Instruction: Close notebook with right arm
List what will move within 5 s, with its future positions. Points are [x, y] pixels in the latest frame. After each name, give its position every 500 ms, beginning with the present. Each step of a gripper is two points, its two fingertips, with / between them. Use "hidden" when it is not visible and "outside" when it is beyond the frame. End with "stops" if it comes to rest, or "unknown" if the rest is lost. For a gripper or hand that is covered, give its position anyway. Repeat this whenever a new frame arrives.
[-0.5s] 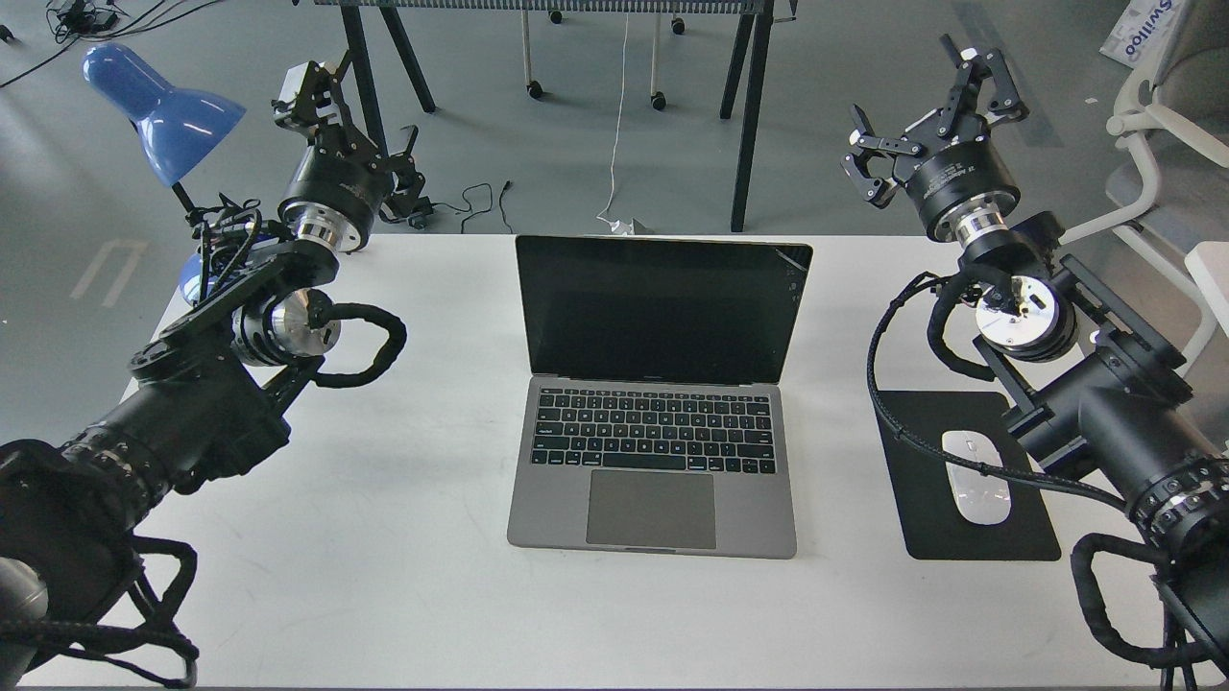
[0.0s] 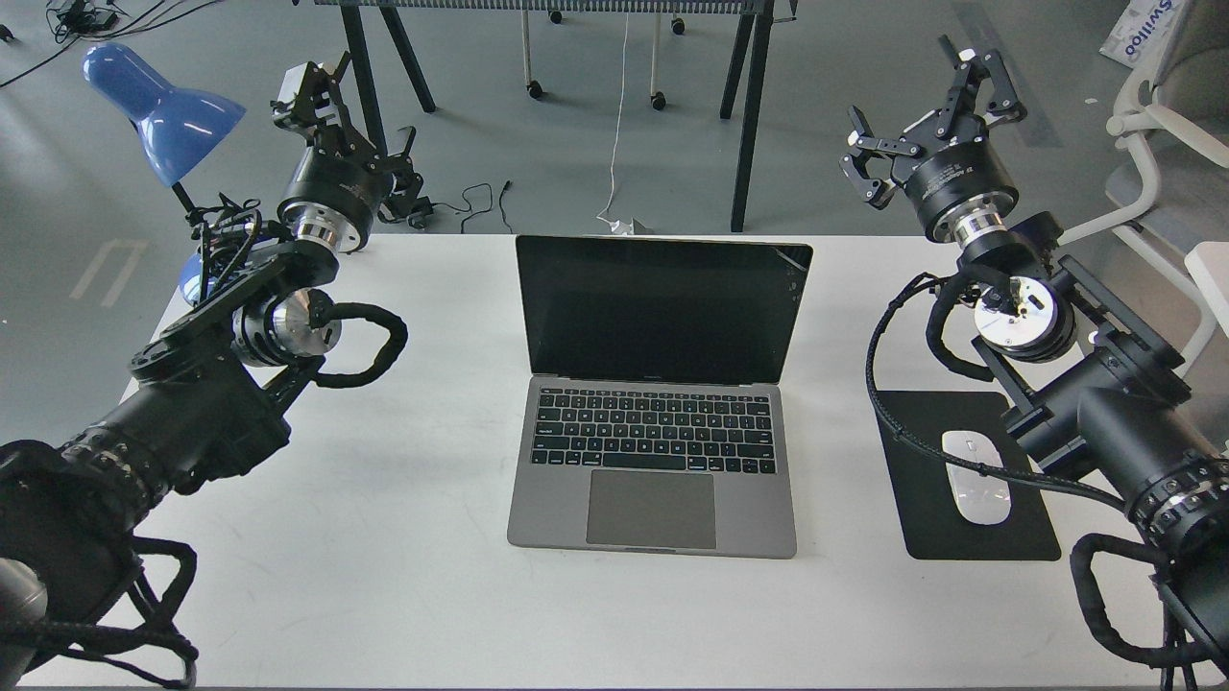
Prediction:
grey laptop: [657, 395] [657, 395] [657, 395] [657, 395] [657, 397] [657, 402] [657, 411] [657, 443] [653, 458] stops
robot's right gripper: [943, 38]/[857, 102] outside/[825, 53] [773, 15]/[803, 83] [730, 122]/[780, 166] [720, 168]/[768, 211] [669, 209]/[716, 253] [637, 205]/[686, 249] [616, 283]/[666, 325] [624, 409]/[678, 438] [642, 471]/[695, 498] [652, 443]/[705, 471]

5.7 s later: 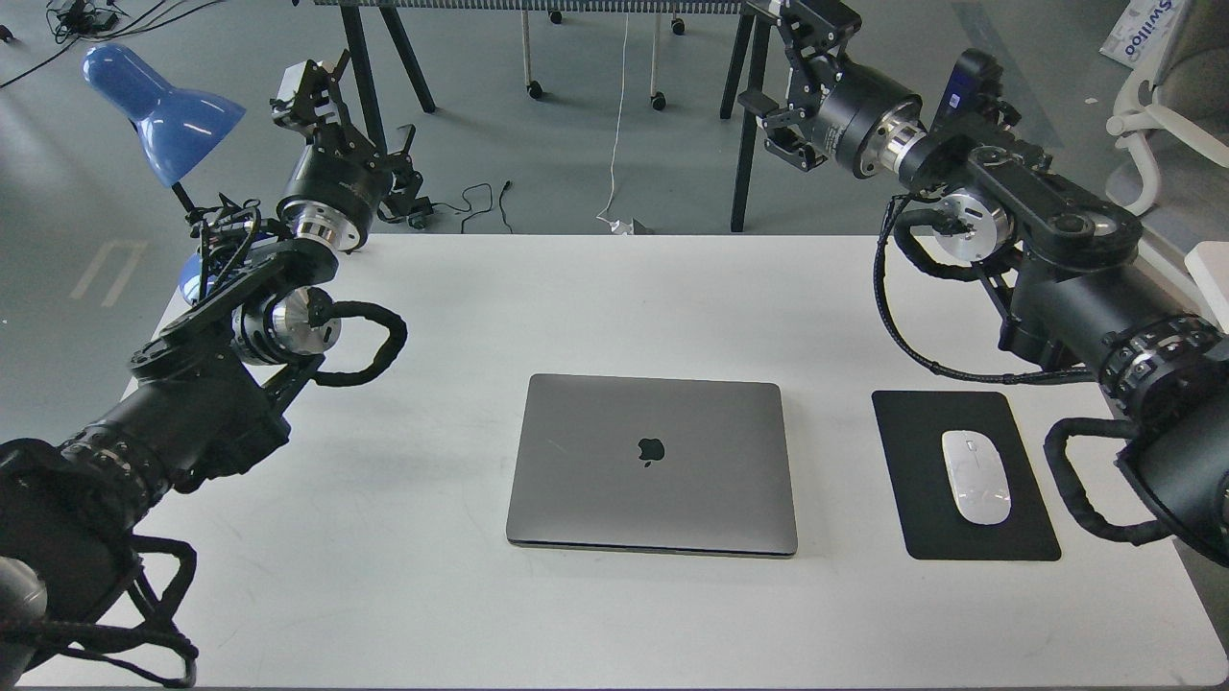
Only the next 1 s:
robot's right gripper: [747, 6]/[740, 93] outside/[810, 47] outside/[791, 58]

